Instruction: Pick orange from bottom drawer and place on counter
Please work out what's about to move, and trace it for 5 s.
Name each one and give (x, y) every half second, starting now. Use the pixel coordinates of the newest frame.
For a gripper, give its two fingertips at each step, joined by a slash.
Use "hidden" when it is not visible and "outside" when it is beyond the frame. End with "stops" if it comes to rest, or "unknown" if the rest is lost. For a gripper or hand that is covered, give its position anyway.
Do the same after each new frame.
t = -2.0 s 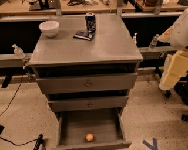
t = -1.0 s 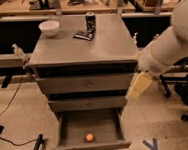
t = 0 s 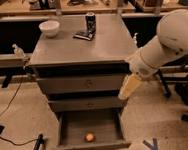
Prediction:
robot gripper with yellow fingers: (125, 60)/(121, 98) (112, 81)/(110, 115) (102, 94)/(99, 127) (99, 94)/(96, 126) (97, 97)/(95, 128) (96, 100)/(95, 131) (94, 104)/(95, 134) (100, 113)/(101, 140) (103, 117)/(103, 142) (99, 117)/(98, 137) (95, 119)/(95, 137)

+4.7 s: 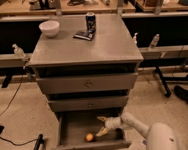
orange: (90, 138) (90, 138) (90, 138) (90, 138) (90, 138) (90, 137) (90, 136) (91, 134) (93, 126) (95, 122) (95, 121)
robot gripper with yellow fingers: (97, 117)/(97, 135) (94, 120)/(94, 137) (91, 122)/(92, 139) (89, 125)/(91, 141) (88, 127)/(90, 141) (89, 128)/(90, 140) (89, 130)/(90, 140) (90, 129)/(91, 138) (92, 120)/(93, 131) (94, 116)/(95, 128) (95, 115)/(96, 126)

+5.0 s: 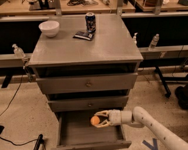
orange: (95, 121) (97, 119) (101, 114) (104, 107) (105, 99) (107, 83) (109, 68) (110, 56) (109, 52) (107, 49) (105, 46)
robot gripper with yellow fingers: (95, 115)/(96, 126) (97, 112)/(98, 124) (99, 107)/(102, 120) (102, 100)/(105, 114) (102, 91)/(106, 105) (105, 75)/(109, 89) (107, 60)/(109, 73) (109, 49)/(110, 61) (108, 45)/(108, 56) (107, 42)/(105, 53) (105, 40)/(103, 49)

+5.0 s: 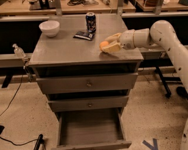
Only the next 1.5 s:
robot gripper with yellow fingers: (105, 40)/(103, 49) (108, 36)/(104, 52) (110, 33)/(104, 54) (112, 31)/(105, 56)

